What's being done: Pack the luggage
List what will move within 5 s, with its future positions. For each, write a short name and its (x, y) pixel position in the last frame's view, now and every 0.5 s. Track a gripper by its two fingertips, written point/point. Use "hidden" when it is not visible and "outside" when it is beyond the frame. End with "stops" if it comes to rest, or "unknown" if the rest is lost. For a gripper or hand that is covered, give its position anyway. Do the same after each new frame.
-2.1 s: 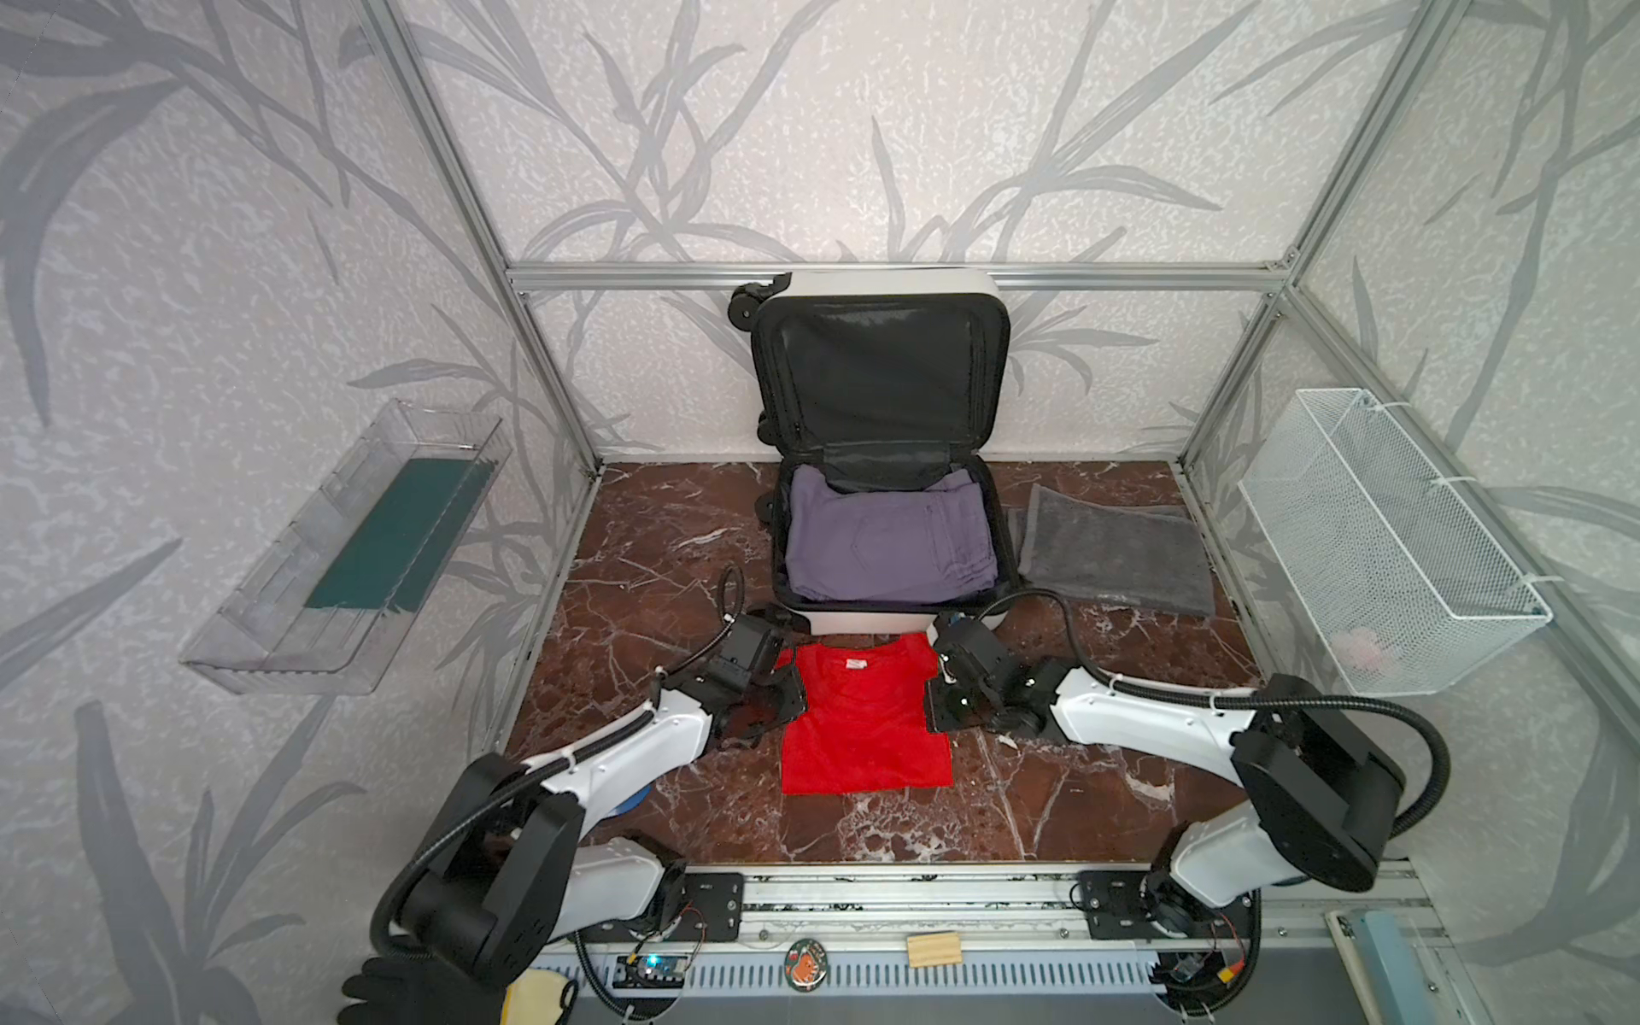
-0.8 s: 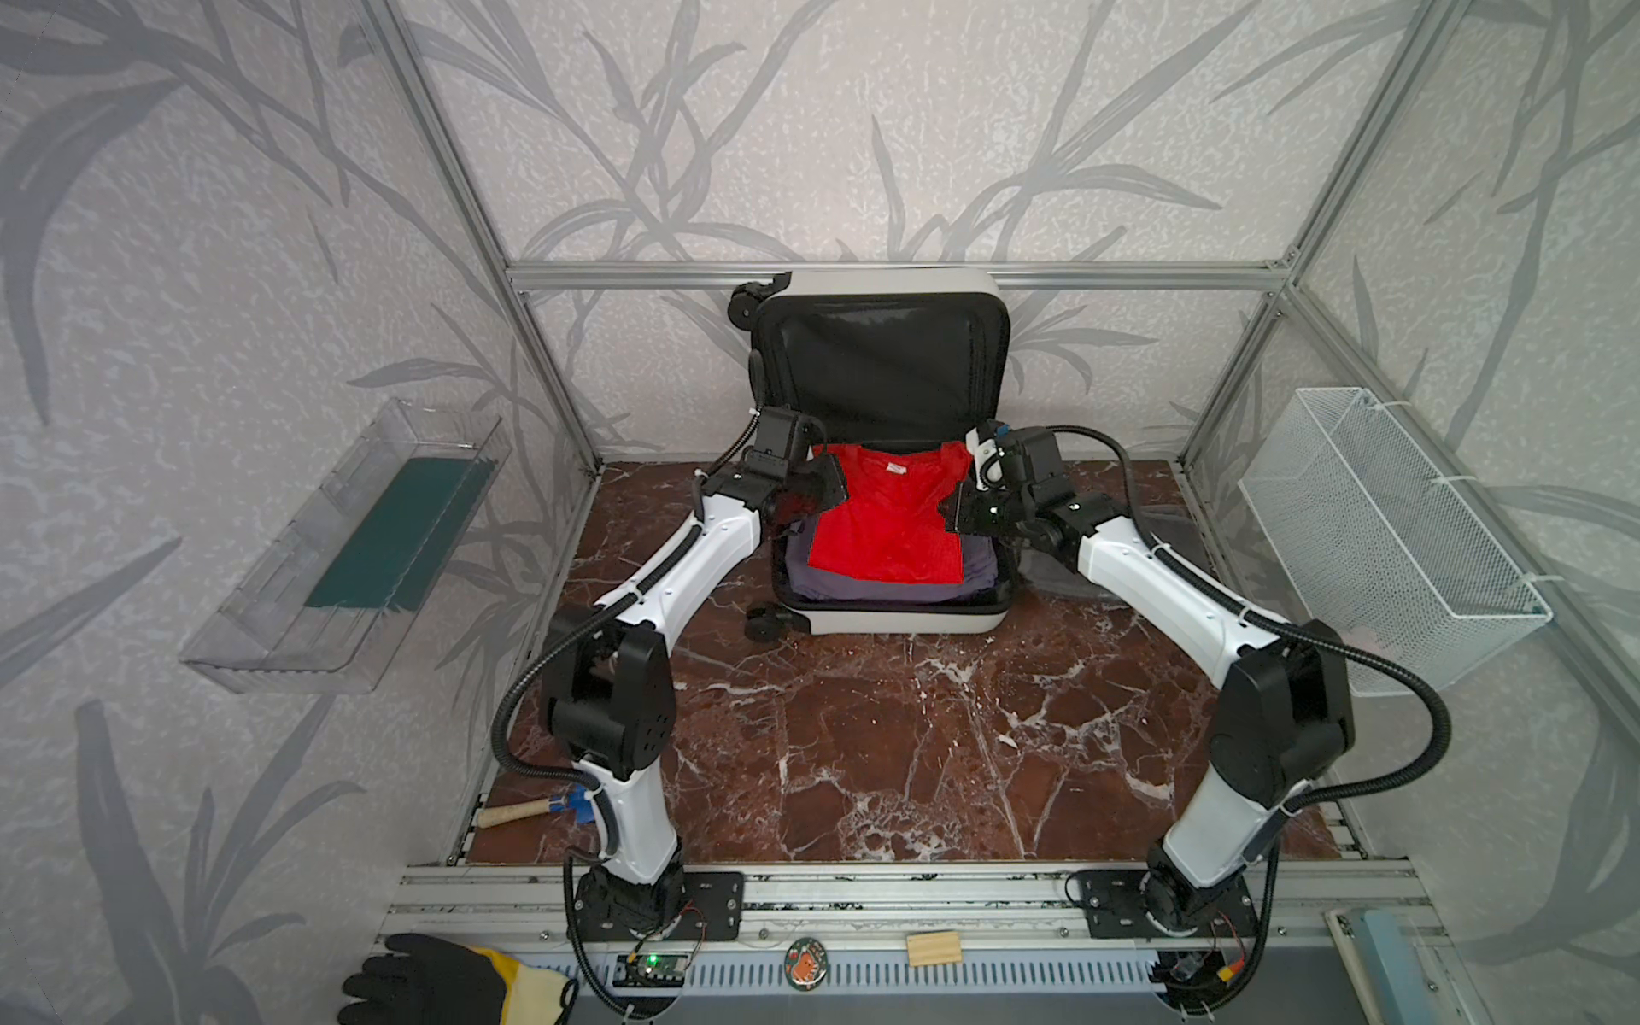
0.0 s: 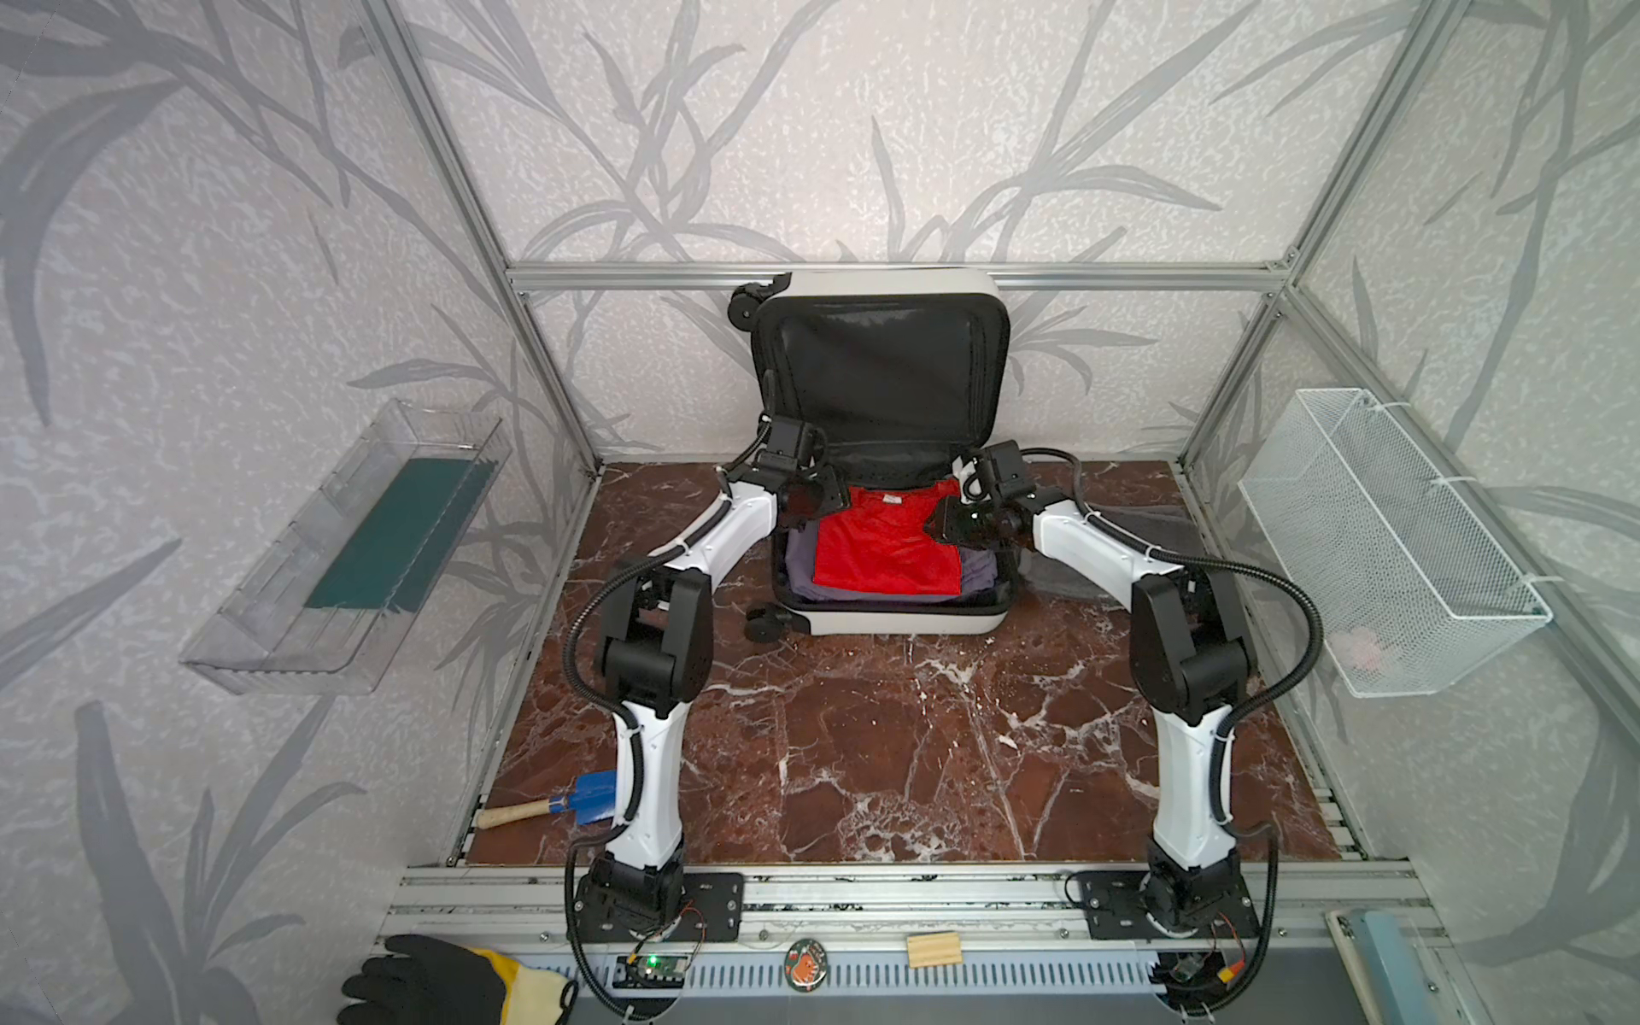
gray folded towel: (1115, 551) (1115, 551) (1115, 551) (1115, 551) (1115, 551) (1115, 551) (1119, 559) (1129, 599) (1136, 644) (1140, 661) (1140, 661)
robot's left gripper: (814, 503)/(848, 491) (828, 483)/(870, 469) (834, 516)/(874, 502) (831, 510)/(874, 495) (844, 493)/(893, 481) (855, 528)/(904, 516) (868, 530)/(917, 518) (888, 532)/(937, 521) (905, 571)/(955, 563) (953, 629)/(1007, 625) (979, 658)/(1034, 653)
robot's right gripper: (925, 525)/(947, 530) (938, 490)/(964, 497) (921, 536)/(947, 543) (945, 510)/(974, 520) (1065, 508)/(1101, 532) (1051, 511)/(1083, 535) (1057, 549)/(1085, 576) (1084, 602)/(1111, 634) (1093, 652)/(1121, 689) (1122, 605)/(1151, 643) (1125, 623)/(1155, 661)

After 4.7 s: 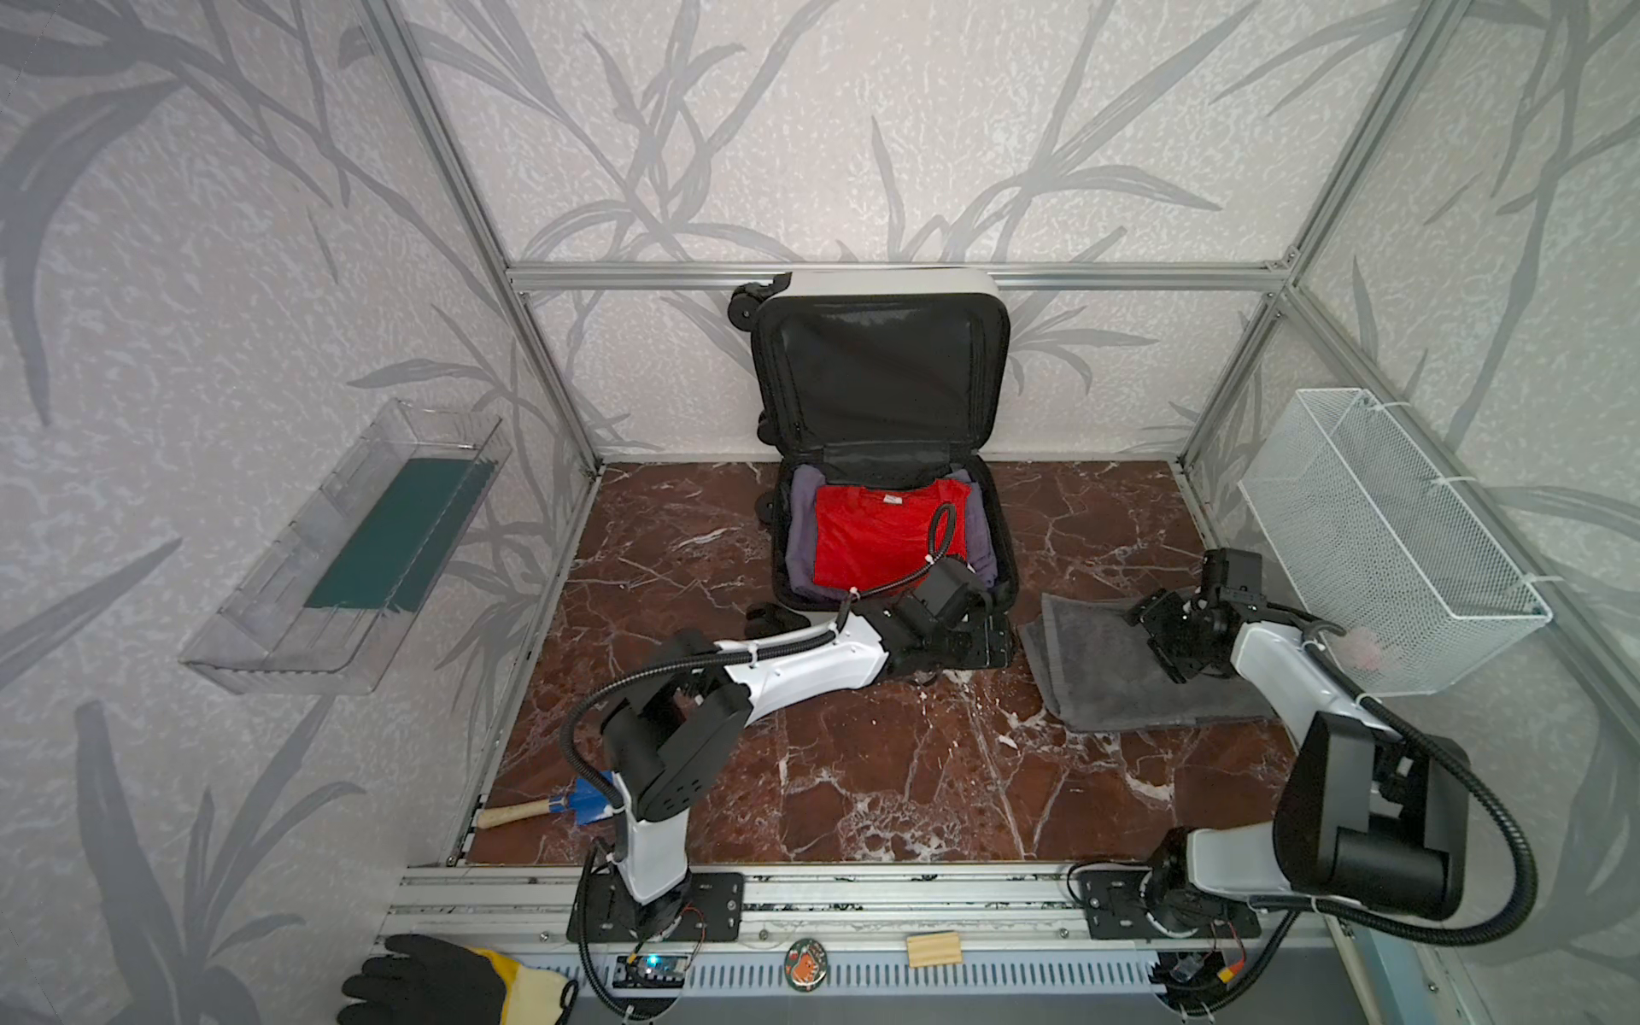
gray folded towel: (1140, 661) (1140, 661) (1140, 661) (1137, 667) (1133, 676) (1069, 697) (997, 694) (972, 695) (964, 697) (942, 625) (911, 527)
robot's left gripper: (960, 647)/(1014, 643) (999, 664)/(1054, 660) (1018, 687)/(1073, 684) (1062, 689)/(1098, 685) (1050, 703)/(1053, 703) (980, 725)/(983, 725) (901, 724)/(903, 724) (880, 723)/(882, 723) (871, 720)/(874, 720) (845, 653)/(847, 652) (806, 539)/(809, 538)
robot's right gripper: (1125, 617)/(1155, 655) (1124, 624)/(1154, 662) (1121, 629)/(1150, 666) (1118, 630)/(1147, 667) (1114, 620)/(1141, 656) (1110, 618)/(1147, 652) (1086, 631)/(1126, 661) (1039, 652)/(1071, 674) (1034, 661)/(1036, 663) (1057, 609)/(1058, 611) (1006, 500)/(1008, 502)

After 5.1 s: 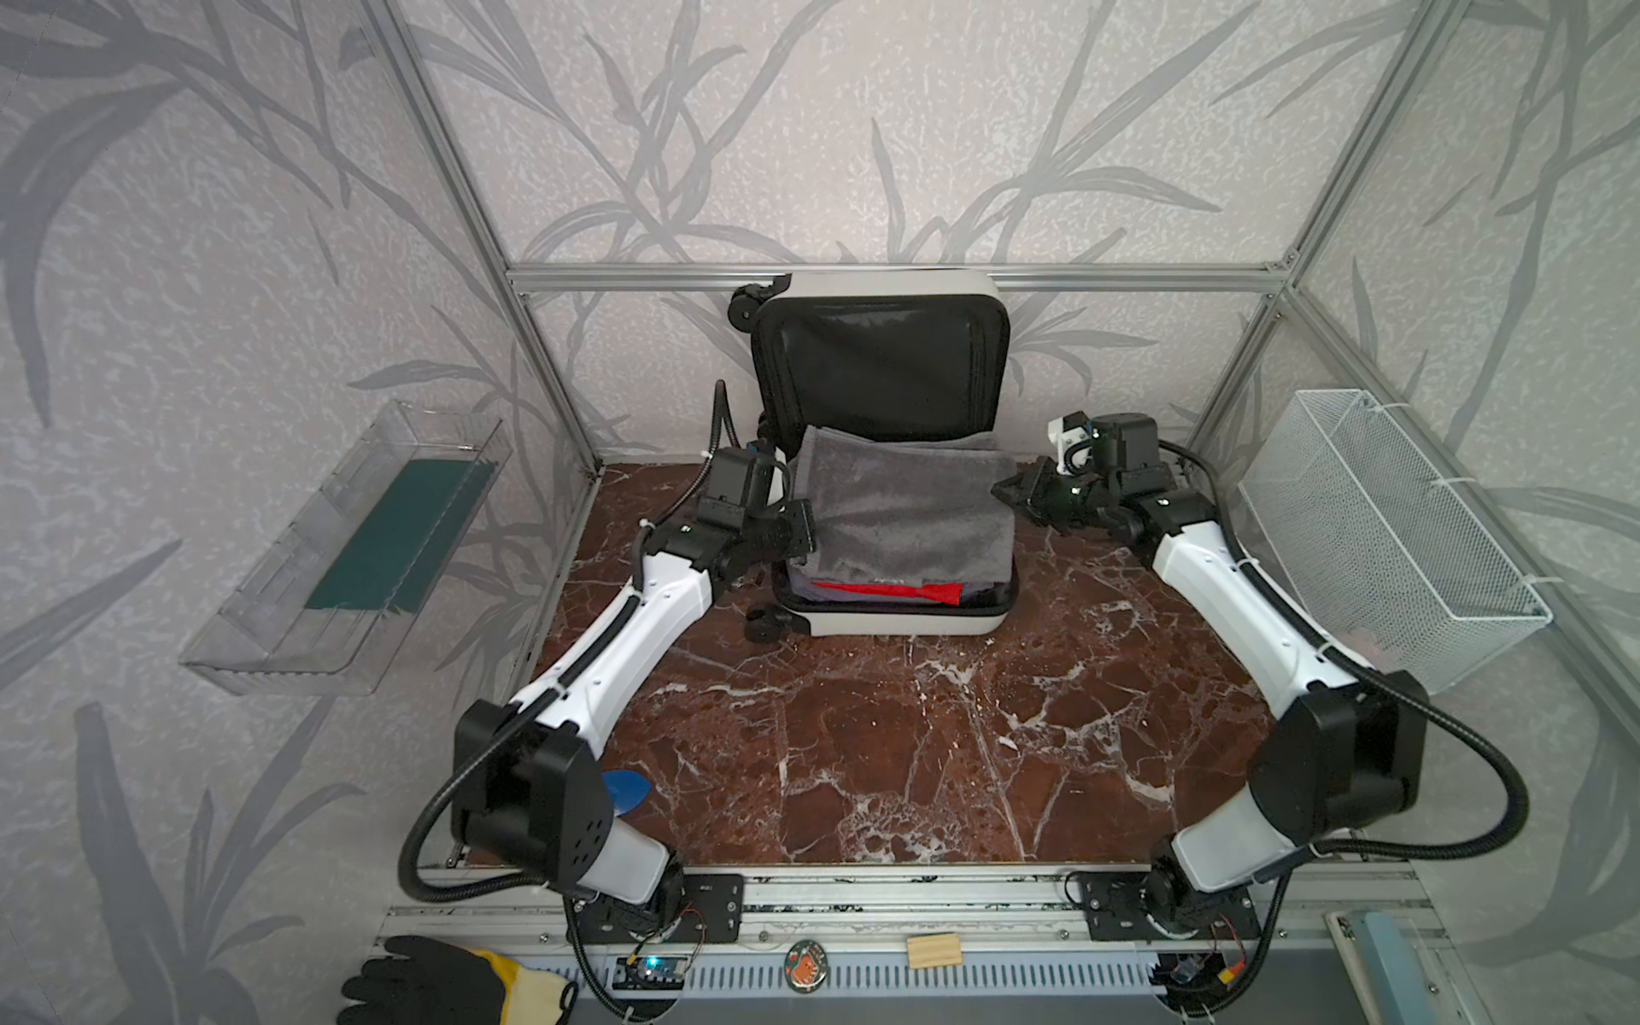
robot's left gripper: (804, 524)/(807, 523) (807, 528)/(810, 527) (780, 532)/(819, 525) (756, 493)/(808, 484) (804, 536)/(852, 527) (806, 552)/(853, 542) (806, 542)/(854, 532) (803, 521)/(852, 511) (736, 457)/(790, 441) (727, 398)/(765, 385) (742, 382)/(770, 373)
robot's right gripper: (996, 488)/(998, 489) (971, 506)/(974, 508) (965, 496)/(972, 500) (973, 480)/(998, 491) (940, 524)/(964, 534) (945, 500)/(968, 511) (936, 500)/(958, 511) (934, 491)/(958, 503) (954, 467)/(991, 484) (980, 477)/(1022, 497) (979, 486)/(1020, 506)

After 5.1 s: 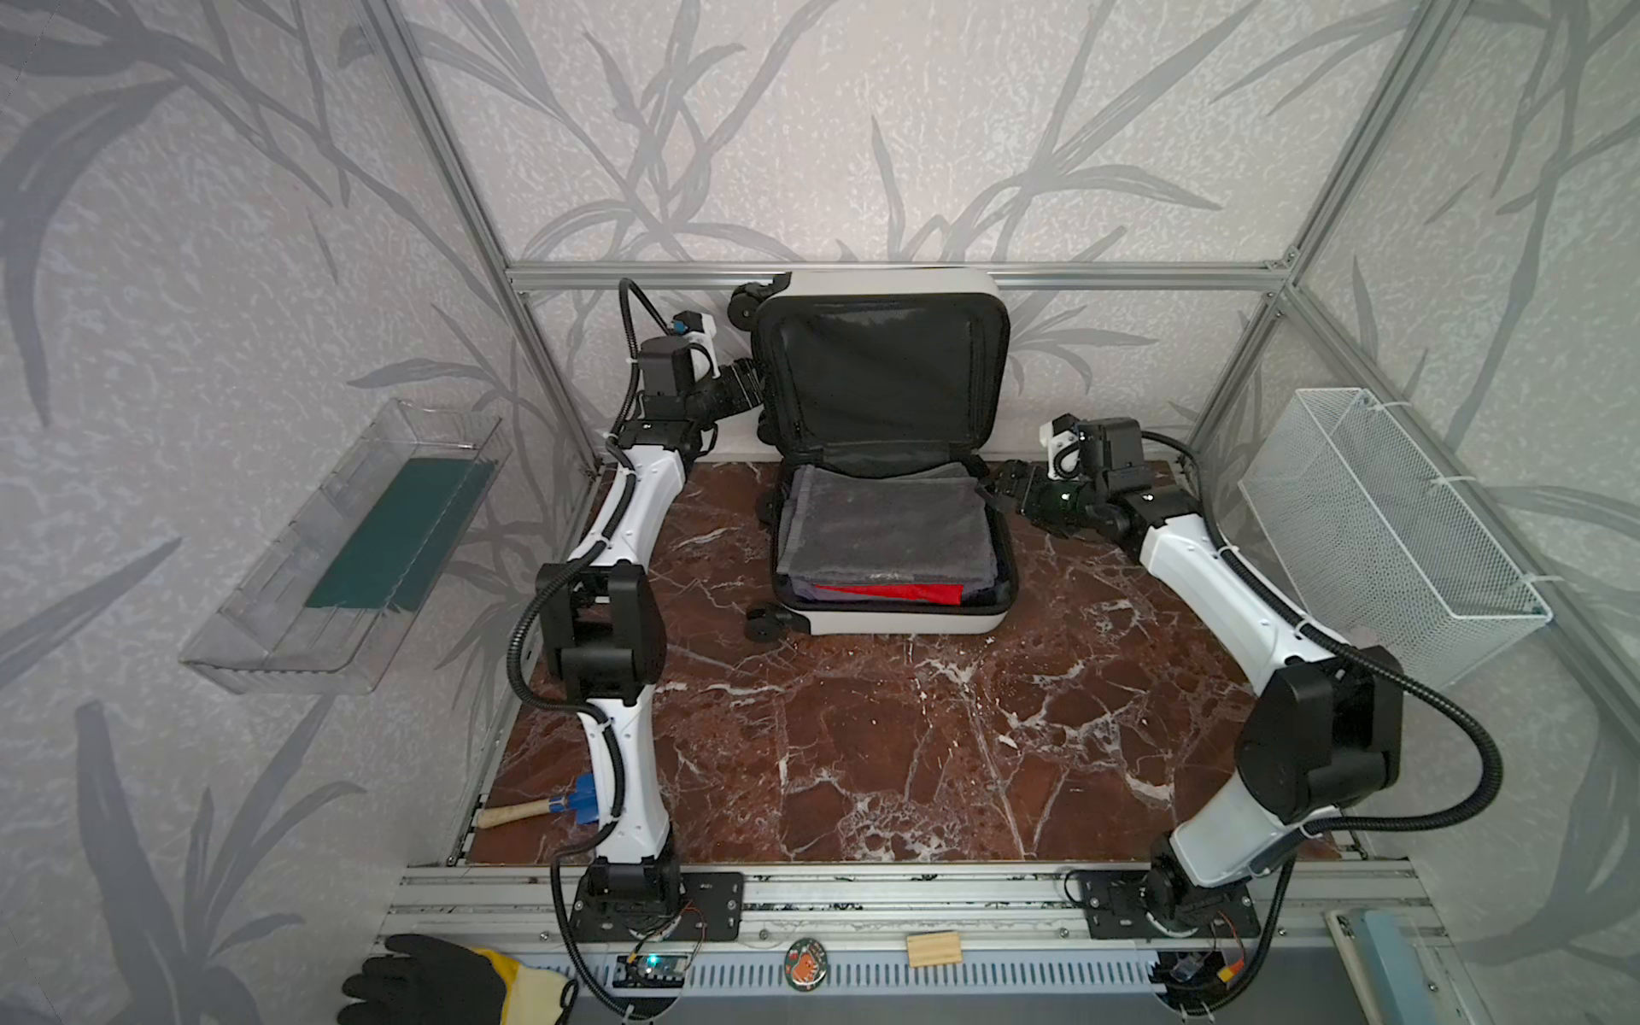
white hard-shell suitcase: (884, 454) (884, 455) (887, 469) (889, 505) (889, 524) (889, 525) (889, 525) (900, 528) (931, 530) (943, 530) (927, 519)
robot's left gripper: (743, 375)/(771, 366) (761, 362)/(764, 361) (762, 392)/(764, 391) (739, 534)/(771, 511) (687, 567)/(731, 534) (733, 500)/(781, 479) (748, 529)/(794, 511) (777, 544)/(822, 530) (850, 576)/(896, 569) (767, 505)/(821, 490) (736, 486)/(789, 466)
robot's right gripper: (979, 487)/(1020, 506) (979, 497)/(1020, 516) (1000, 480)/(1041, 502) (1087, 467)/(1127, 503) (1047, 499)/(1087, 531) (1023, 528)/(1063, 557) (1008, 576)/(1048, 601) (1008, 603)/(1041, 624) (1065, 592)/(1088, 612) (1089, 591)/(1108, 612) (1065, 557)/(1081, 576)

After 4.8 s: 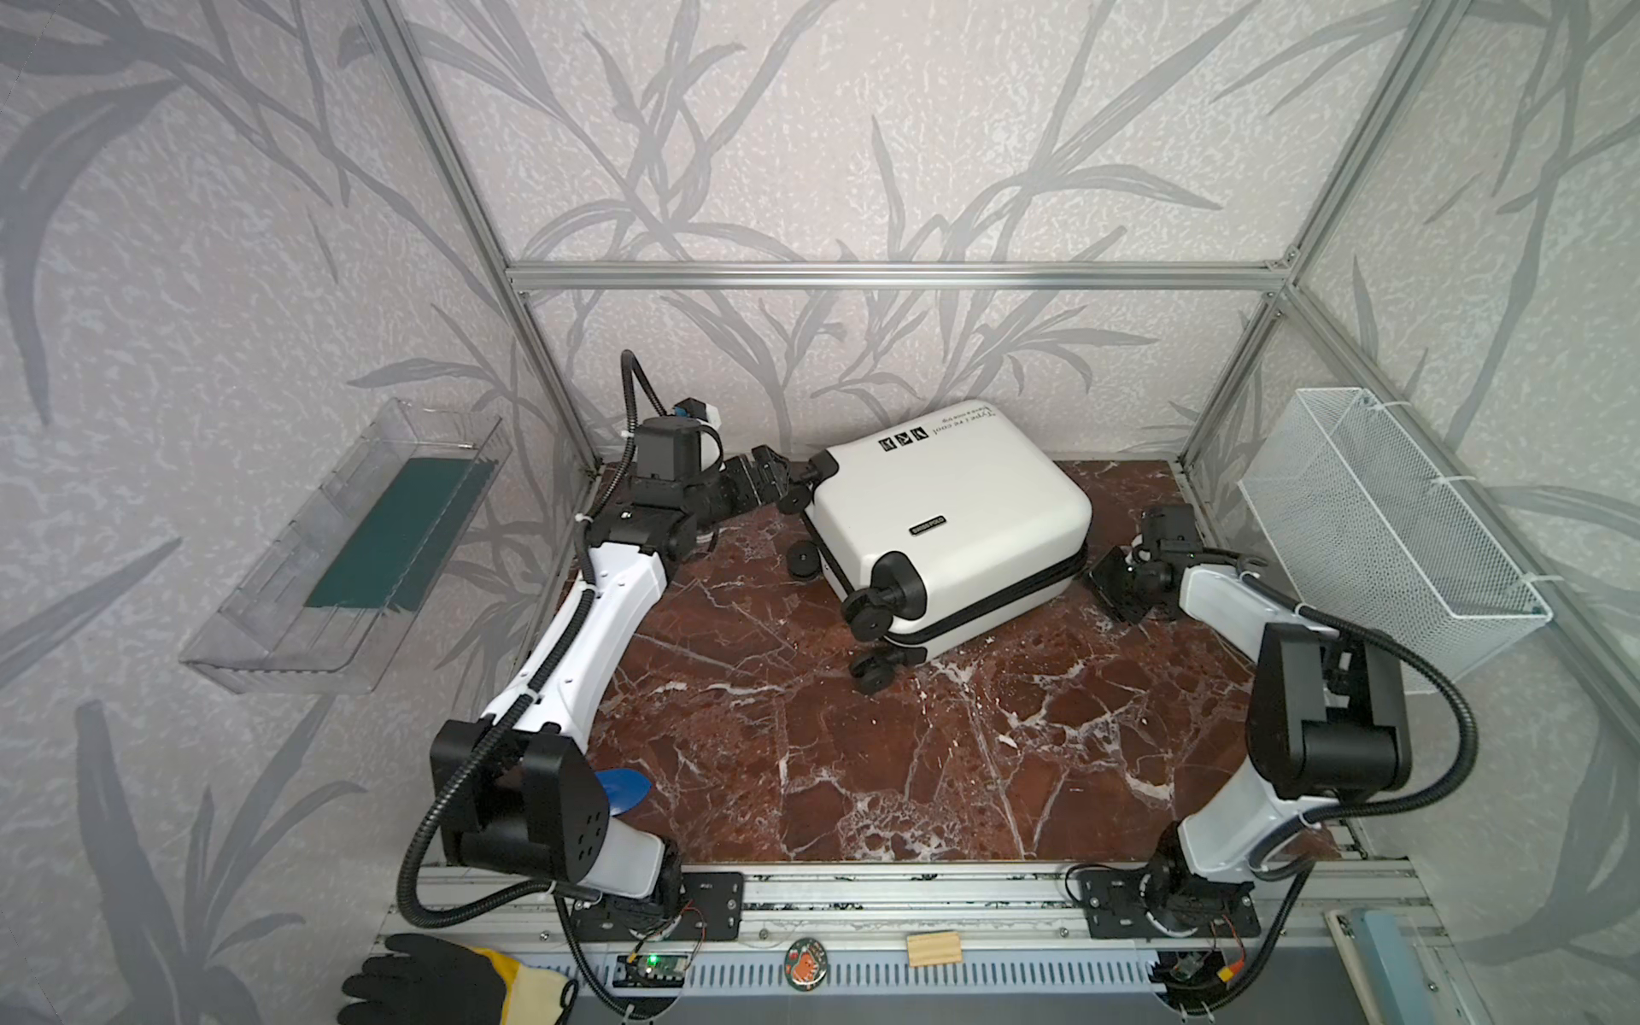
white hard-shell suitcase: (943, 530) (902, 502) (909, 502) (917, 502) (926, 504) stops
robot's left gripper: (735, 485)/(788, 465) (733, 476)/(787, 458) (734, 452)/(783, 436) (776, 492)/(820, 480) (828, 559)/(874, 553) (791, 546)/(846, 542) (756, 552)/(815, 542) (744, 570)/(802, 555) (743, 598)/(800, 582) (749, 627)/(805, 614) (779, 613)/(825, 612)
robot's right gripper: (1074, 578)/(1091, 598) (1023, 516)/(1038, 533) (1046, 542)/(1076, 572) (1013, 570)/(1052, 588) (990, 596)/(1042, 601) (1005, 589)/(1065, 589) (1004, 590)/(1041, 588) (1012, 563)/(1039, 561) stops

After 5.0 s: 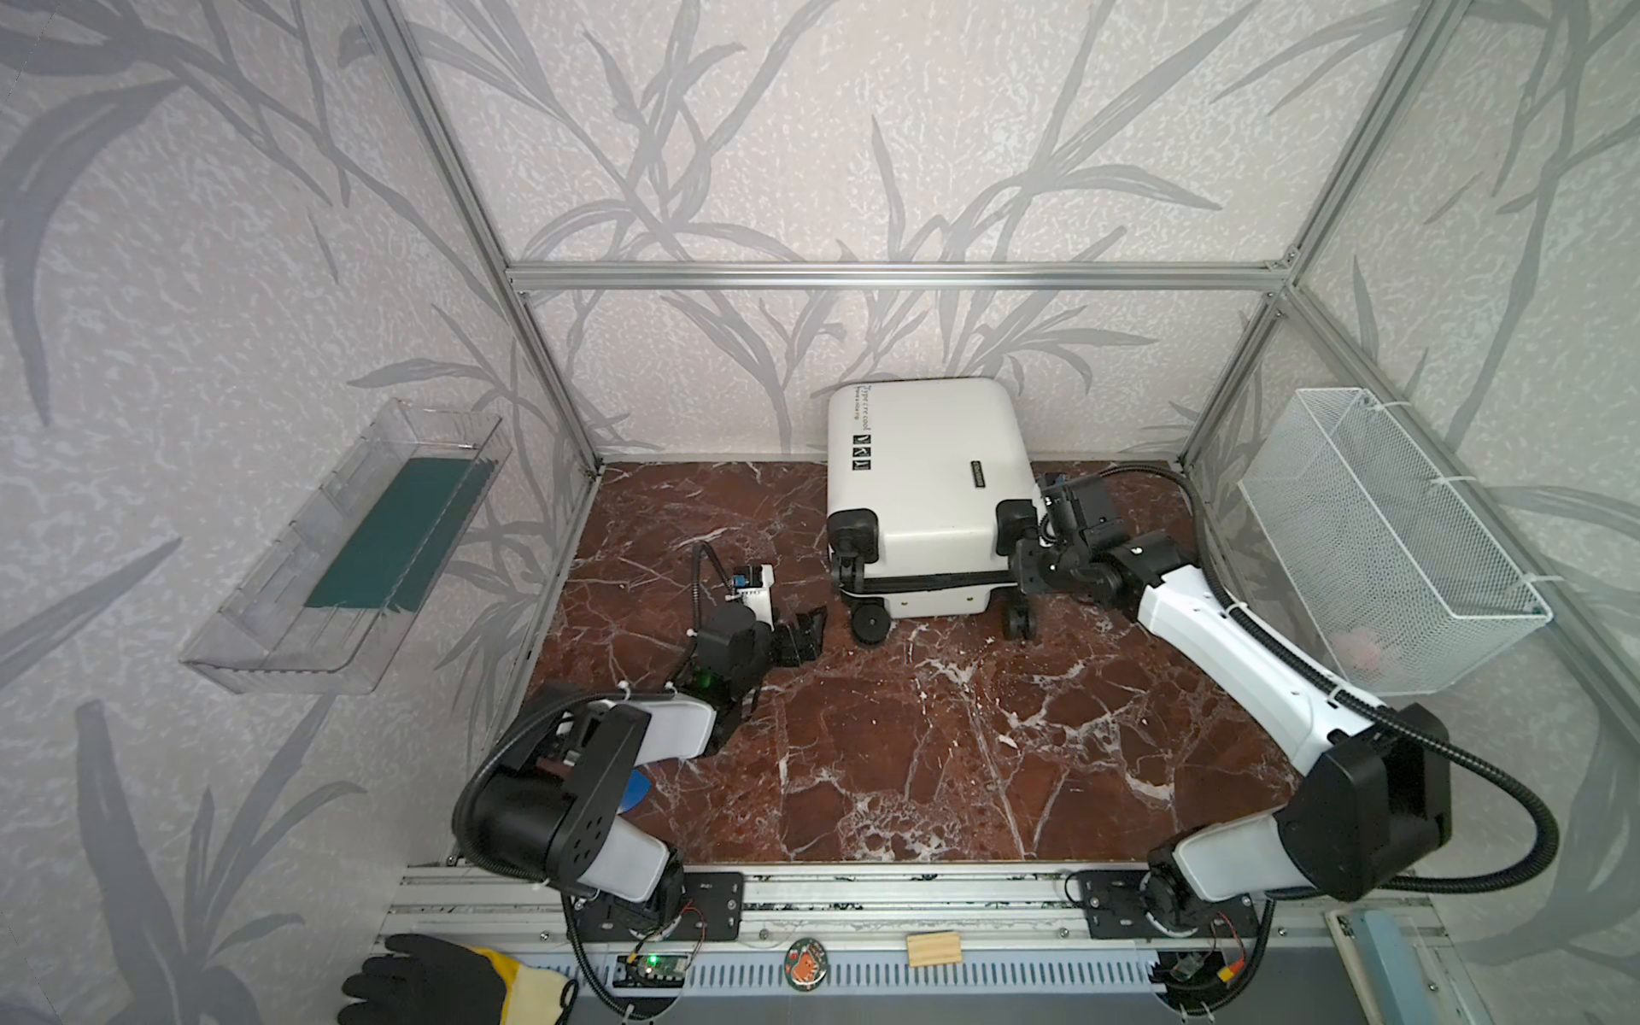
robot's left gripper: (779, 613)/(825, 612) (808, 600)/(848, 610) (823, 589)/(846, 596) (835, 587)/(849, 592) (837, 590)/(848, 594) (841, 592)/(843, 592) (839, 602)/(840, 602) (845, 611)/(847, 612) (868, 614)/(870, 615) (908, 609)/(909, 610) (968, 602)/(969, 603)

